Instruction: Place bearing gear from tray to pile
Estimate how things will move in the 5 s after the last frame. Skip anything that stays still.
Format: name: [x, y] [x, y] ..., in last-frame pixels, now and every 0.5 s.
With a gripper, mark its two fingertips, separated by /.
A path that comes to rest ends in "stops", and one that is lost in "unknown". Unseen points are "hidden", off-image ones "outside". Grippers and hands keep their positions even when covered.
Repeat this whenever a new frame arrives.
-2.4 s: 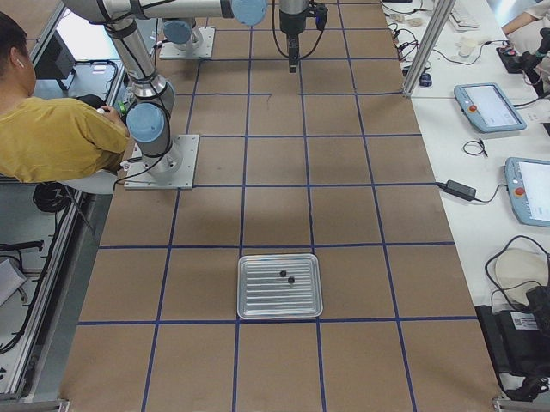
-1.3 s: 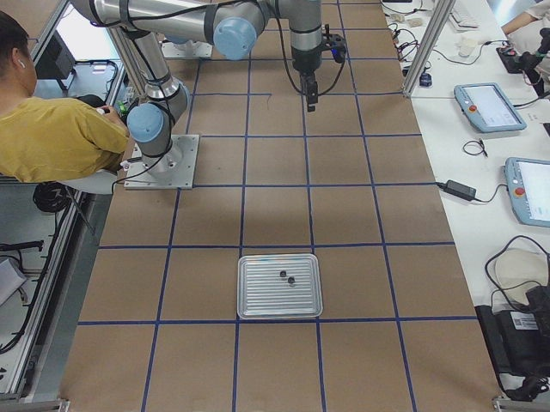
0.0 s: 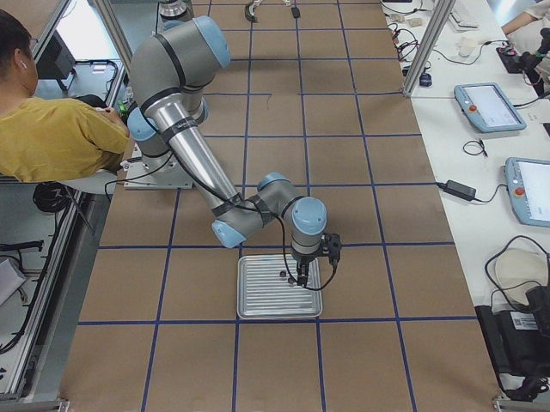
small black bearing gear: [291, 280] [291, 280] [291, 280] [292, 282] [292, 285] [305, 262] [311, 227] [302, 173] [293, 118] [288, 83] hidden
robot's left gripper: outside outside outside outside outside outside outside outside outside outside [294, 3]/[294, 14]
robot's right gripper: [303, 256]/[302, 282] [298, 261]/[297, 286] [293, 266]/[293, 287] [292, 269]/[292, 287] [292, 275]/[292, 282] [297, 269]/[297, 276] [321, 192]/[321, 198] [314, 111]/[314, 115] [295, 84]/[296, 87] [288, 81]/[289, 86] [314, 89]/[318, 104]

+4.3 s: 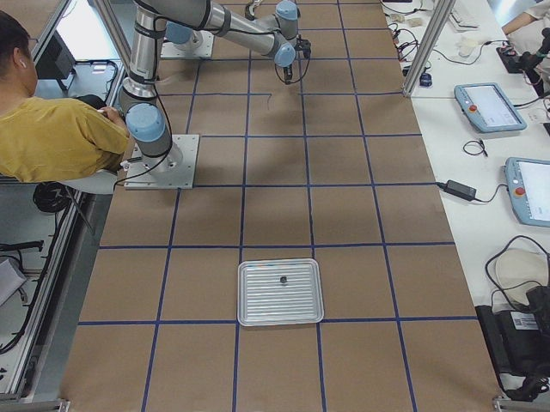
small black bearing gear: [288, 83] hidden hidden [289, 88] [289, 88] [289, 88] [291, 85] [294, 82] [297, 78] [311, 40] hidden
small black bearing gear: [284, 279] [284, 279] [284, 279] [284, 279] [284, 279] [284, 279] [287, 277] [292, 274] [297, 272] [311, 212] [304, 160]
robot's left gripper: outside outside/[293, 7] [296, 22]/[295, 33] [299, 55]/[296, 67] [297, 71]/[294, 82] [294, 76]/[291, 88] [292, 80]/[290, 89] [290, 85]/[288, 90] [296, 79]/[295, 82] [313, 32]/[313, 34] [301, 3]/[301, 4]
robot's right gripper: [287, 80]/[288, 84] [305, 79]/[307, 92] [323, 124]/[330, 141] [307, 202]/[315, 225] [292, 259]/[300, 285] [284, 264]/[291, 289] [281, 271]/[286, 287] [282, 279]/[284, 285] [292, 267]/[294, 274] [311, 197]/[312, 203] [309, 112]/[309, 116]

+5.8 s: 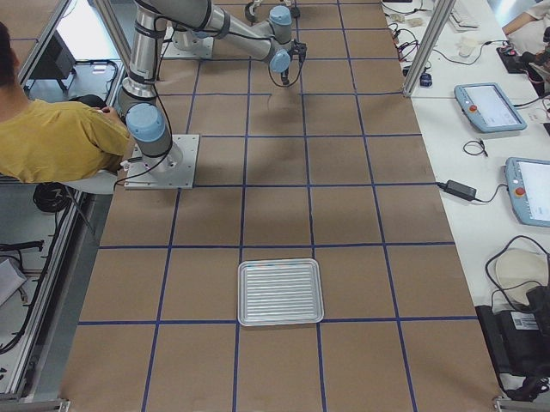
robot's left gripper: outside/[282, 1] [281, 1]/[281, 3] outside/[279, 4] outside/[278, 3] outside/[285, 5] [306, 20]/[304, 30] [306, 47]/[303, 59] [296, 67]/[293, 79] [289, 72]/[287, 83] [287, 76]/[286, 85] [287, 79]/[287, 82]
robot's right gripper: [286, 80]/[285, 84] [293, 71]/[293, 81] [299, 62]/[305, 78] [291, 53]/[297, 69] [306, 47]/[312, 63] [309, 47]/[316, 64] [309, 49]/[316, 65] [309, 50]/[316, 67] [304, 49]/[309, 67] [304, 46]/[304, 64] [303, 45]/[303, 63]

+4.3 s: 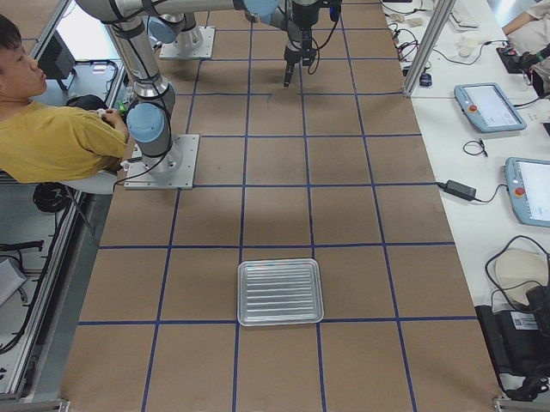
robot's left gripper: [288, 74]/[286, 85] [287, 79]/[286, 83] [295, 66]/[295, 69] [306, 24]/[306, 27] [291, 5]/[291, 7] [280, 6]/[280, 8] [278, 7]/[279, 9] [279, 5]/[279, 9] outside/[285, 1] outside outside

